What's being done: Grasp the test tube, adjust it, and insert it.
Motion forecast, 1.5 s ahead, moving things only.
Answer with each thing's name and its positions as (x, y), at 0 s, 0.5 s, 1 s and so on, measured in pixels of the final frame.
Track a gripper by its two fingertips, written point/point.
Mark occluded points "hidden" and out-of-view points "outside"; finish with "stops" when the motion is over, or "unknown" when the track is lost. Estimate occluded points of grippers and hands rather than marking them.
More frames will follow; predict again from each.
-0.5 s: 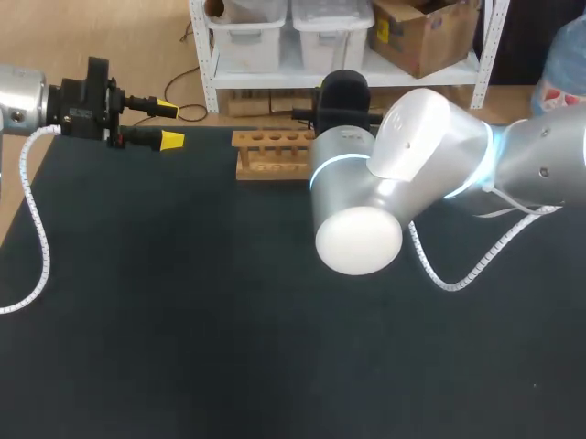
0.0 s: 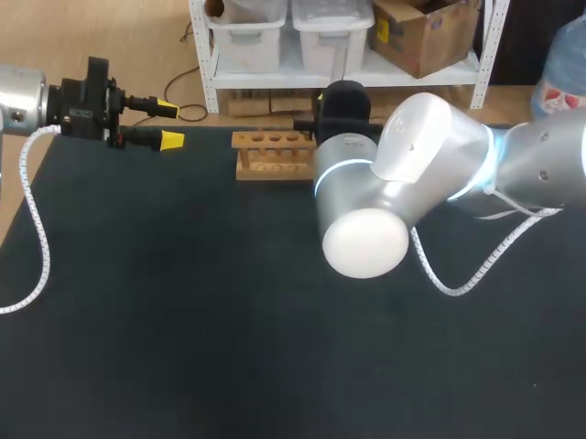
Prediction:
clear glass test tube: (331, 97) (327, 112) (326, 115) (325, 119)
robot's right gripper: (328, 98)/(339, 99) (324, 112)/(335, 113) (323, 117)/(334, 117) (309, 116)/(345, 117)

